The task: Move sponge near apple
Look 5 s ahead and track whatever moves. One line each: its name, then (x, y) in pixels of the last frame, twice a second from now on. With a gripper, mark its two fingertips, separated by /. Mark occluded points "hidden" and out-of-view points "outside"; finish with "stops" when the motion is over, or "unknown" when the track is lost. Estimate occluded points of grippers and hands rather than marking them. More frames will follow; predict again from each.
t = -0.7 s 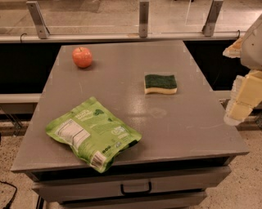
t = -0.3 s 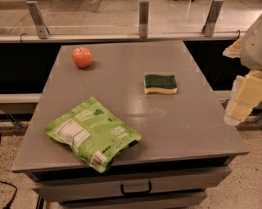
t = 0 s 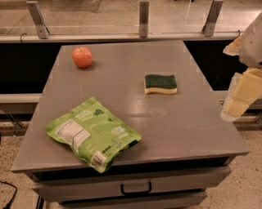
green and yellow sponge: (160, 84) (160, 84) (160, 84) (160, 84) (160, 84) (160, 84) (160, 83) (156, 77) (148, 63) (134, 55) (124, 53)
robot gripper: (226, 118)/(224, 51) (208, 104)/(211, 47) (191, 94)/(195, 46) (177, 91)/(181, 49) (168, 94)/(172, 56) (164, 94)/(166, 65) (161, 91)/(163, 70) (157, 83)/(158, 69) (149, 69)/(149, 56) (134, 61)/(136, 49) (124, 59)/(127, 47)

